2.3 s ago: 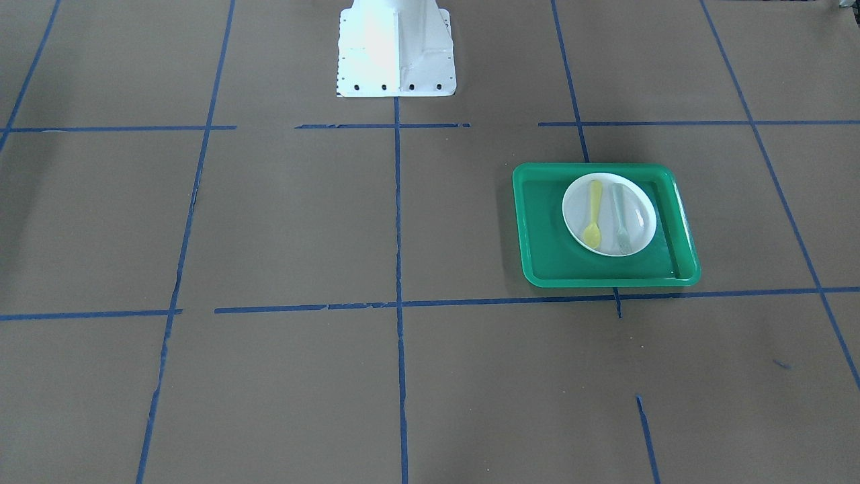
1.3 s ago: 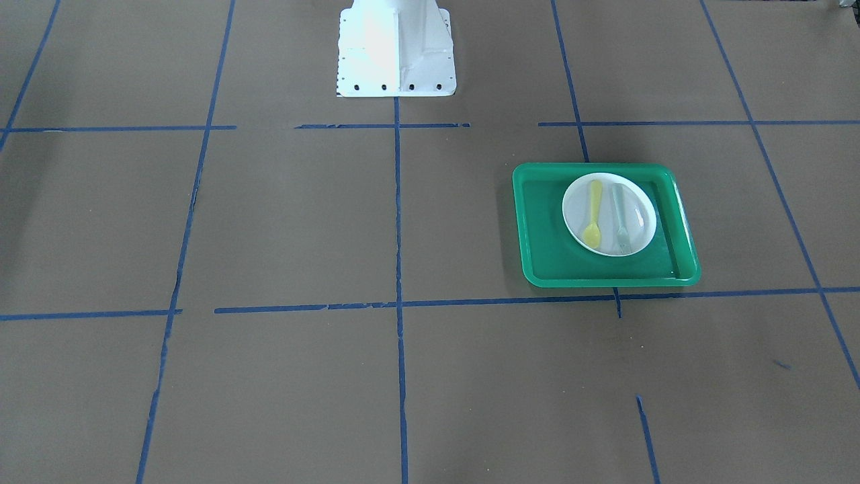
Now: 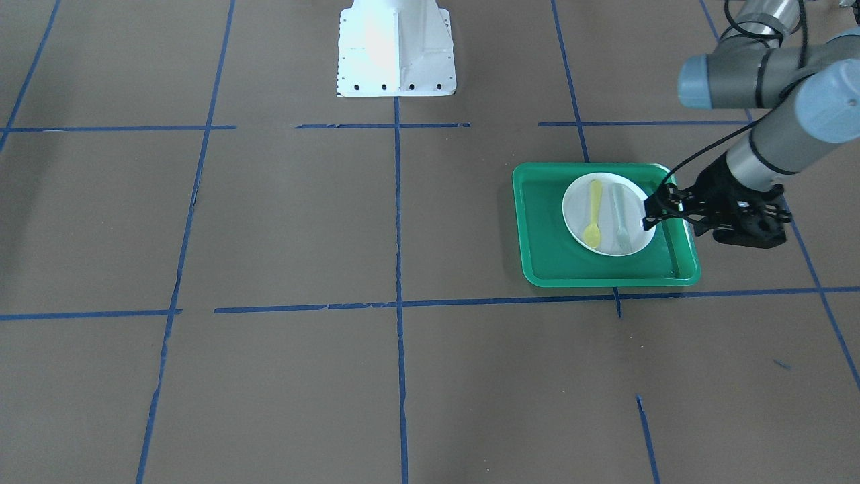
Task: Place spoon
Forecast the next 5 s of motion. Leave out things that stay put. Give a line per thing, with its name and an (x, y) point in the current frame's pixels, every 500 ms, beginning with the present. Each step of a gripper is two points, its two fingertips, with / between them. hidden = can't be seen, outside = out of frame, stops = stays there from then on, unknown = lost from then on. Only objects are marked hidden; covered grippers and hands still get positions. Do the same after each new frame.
yellow plastic spoon: (594, 216) (594, 216) (594, 216) (594, 216) (594, 216) (594, 216) (593, 213) (587, 210) (568, 214) (549, 218) (547, 220)
robot's left gripper: (698, 232)/(651, 226) (627, 222)/(585, 217) (616, 218)/(578, 212) (613, 219)/(579, 214) (611, 219)/(580, 215) (607, 219)/(580, 214) (595, 216)/(588, 215) (591, 207)/(584, 206) (566, 208)/(558, 208) (550, 218)/(543, 219) (547, 222)/(541, 222)

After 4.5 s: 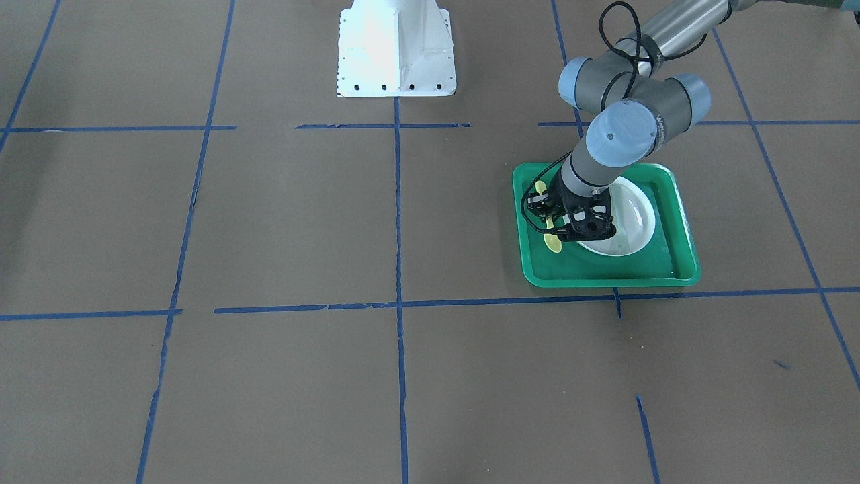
robot's left gripper: (550, 219)/(543, 219) (547, 222)/(541, 222) (551, 222)/(537, 223) (559, 222)/(534, 223) (588, 232)/(545, 236) (703, 236)/(658, 237) (841, 226)/(789, 222) outside outside outside outside

